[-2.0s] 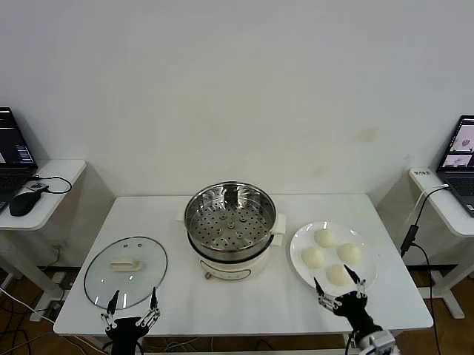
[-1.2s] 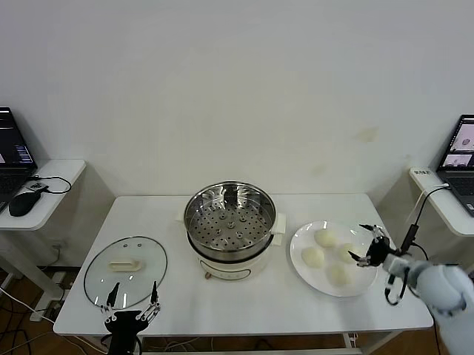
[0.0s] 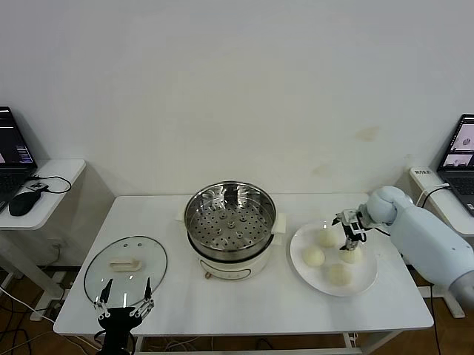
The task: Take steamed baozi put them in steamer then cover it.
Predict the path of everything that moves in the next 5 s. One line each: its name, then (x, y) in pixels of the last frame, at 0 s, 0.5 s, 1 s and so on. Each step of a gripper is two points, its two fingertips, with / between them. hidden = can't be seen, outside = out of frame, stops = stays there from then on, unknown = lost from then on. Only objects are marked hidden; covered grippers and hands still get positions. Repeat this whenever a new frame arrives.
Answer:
white baozi: (326, 237) (326, 237) (326, 237) (328, 230) (318, 204) (290, 181) (264, 189) (237, 198) (227, 202) stops
robot's left gripper: (112, 281)/(148, 280) (111, 280)/(148, 279) (112, 279)/(148, 278) (111, 278)/(148, 277) (114, 277)/(150, 277) (109, 277)/(146, 277) (105, 277)/(142, 276) (104, 278)/(141, 277) (103, 278)/(141, 276) (101, 275)/(139, 274) (96, 270)/(134, 270)
robot's right gripper: (332, 228)/(339, 250) (326, 227)/(333, 249) (325, 229)/(330, 246) (328, 223)/(332, 237) (311, 180)/(316, 196) (256, 168)/(264, 185) (227, 187)/(240, 199) (221, 196)/(235, 204) (220, 195)/(241, 205) (233, 179)/(252, 197) (298, 192)/(309, 218)

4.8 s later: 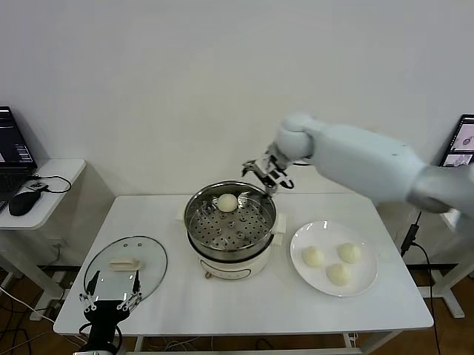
white baozi: (313, 257) (313, 257) (313, 257) (313, 257) (313, 257) (313, 257) (319, 237) (297, 205) (242, 196) (213, 213) (211, 214)
robot's left gripper: (98, 272)/(136, 272) (99, 267)/(137, 267) (96, 269)/(134, 269) (93, 270)/(131, 270) (94, 269)/(131, 269) (94, 270)/(131, 269) (97, 266)/(135, 266) (96, 261)/(134, 261) (89, 262)/(128, 262) stops
robot's right gripper: (269, 181)/(282, 205) (326, 213)/(335, 241) (331, 239)/(339, 265) (316, 244)/(323, 269) (313, 246)/(318, 268) (314, 249)/(318, 266) (323, 224)/(326, 242) (288, 184)/(290, 204) (234, 195)/(236, 214) (213, 207)/(214, 225) (208, 207)/(208, 227)

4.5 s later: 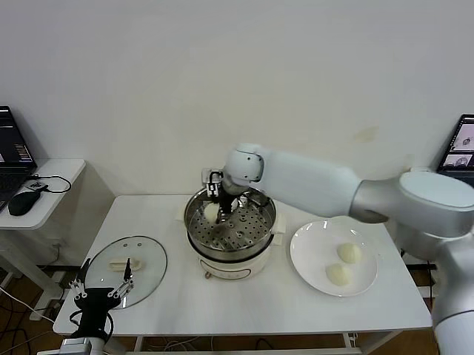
white baozi: (338, 274) (338, 274) (338, 274) (338, 274) (338, 274) (338, 274) (338, 274) (339, 271) (340, 266) (314, 209) (257, 196)
robot's right gripper: (213, 207)/(214, 225) (208, 207)/(208, 227) (227, 193)/(232, 219) (300, 199)/(309, 225) (339, 239)/(350, 266) (347, 260)/(357, 287) (339, 261)/(348, 288) (338, 264)/(344, 284) (336, 249)/(341, 268) (307, 187)/(311, 206) (241, 188)/(250, 206)

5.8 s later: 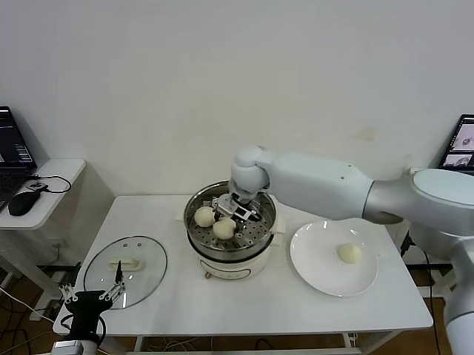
white baozi: (350, 253) (350, 253) (350, 253) (350, 253) (350, 253) (350, 253) (350, 253) (348, 252) (347, 242) (322, 210) (272, 197)
robot's left gripper: (80, 264)/(119, 262) (79, 264)/(119, 262) (78, 260)/(118, 259) (88, 258)/(127, 258) (89, 264)/(128, 265) (87, 267)/(125, 267) (87, 268)/(125, 268) (88, 268)/(126, 269) (87, 265)/(126, 265) (91, 261)/(129, 261) (86, 261)/(125, 261)
robot's right gripper: (218, 225)/(235, 237) (215, 225)/(238, 238) (239, 195)/(257, 218) (315, 202)/(324, 229) (351, 228)/(358, 254) (350, 237)/(356, 262) (348, 240)/(354, 264) (348, 245)/(352, 263) (349, 236)/(353, 253) (320, 192)/(322, 212) (263, 186)/(265, 206)

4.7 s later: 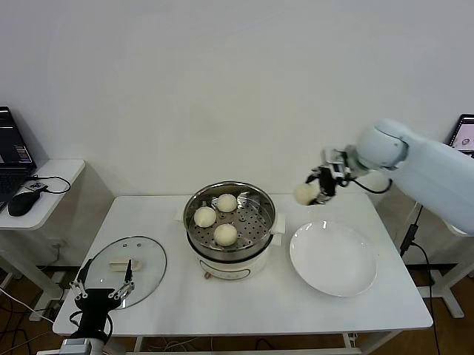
white baozi: (305, 194) (250, 199) (245, 211) (245, 214) stops
robot's left gripper: (90, 260)/(129, 261) (84, 262)/(124, 262) (84, 262)/(124, 262) (84, 261)/(123, 261) (83, 260)/(122, 259) (83, 265)/(122, 263) (84, 269)/(122, 269) (95, 270)/(120, 283) (114, 267)/(123, 284) (112, 253)/(117, 270) (113, 245)/(117, 262)
robot's right gripper: (297, 183)/(298, 203) (250, 195)/(253, 214) (247, 205)/(249, 223) (249, 203)/(252, 224) (255, 189)/(256, 215) (270, 180)/(257, 205) (323, 187)/(297, 202) (379, 236)/(348, 241) (397, 264)/(365, 265) (403, 280)/(370, 280) (404, 286)/(372, 286)

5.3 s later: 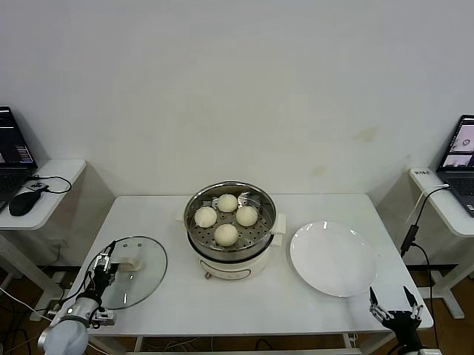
glass lid with cream handle: (126, 272) (126, 272) (116, 262) (107, 253) (107, 241) (147, 221) (185, 208) (214, 207) (226, 211) (228, 213) (229, 215)
robot's left gripper: (114, 241)/(118, 258) (116, 240)/(121, 254) (117, 246)/(119, 250) (104, 239)/(105, 240) (93, 211)/(95, 213) (134, 190)/(135, 192) (177, 177)/(178, 179) (210, 177)/(210, 179) (222, 182)/(222, 184) (223, 185)/(223, 187) (224, 186)/(224, 189)
robot's right gripper: (403, 288)/(371, 287) (400, 291)/(368, 291) (394, 291)/(363, 291) (384, 288)/(354, 290) (377, 285)/(346, 289) (366, 281)/(336, 287) (358, 280)/(328, 286) (355, 282)/(326, 289) (353, 283)/(324, 290) (349, 283)/(321, 290) (347, 284)/(319, 291)

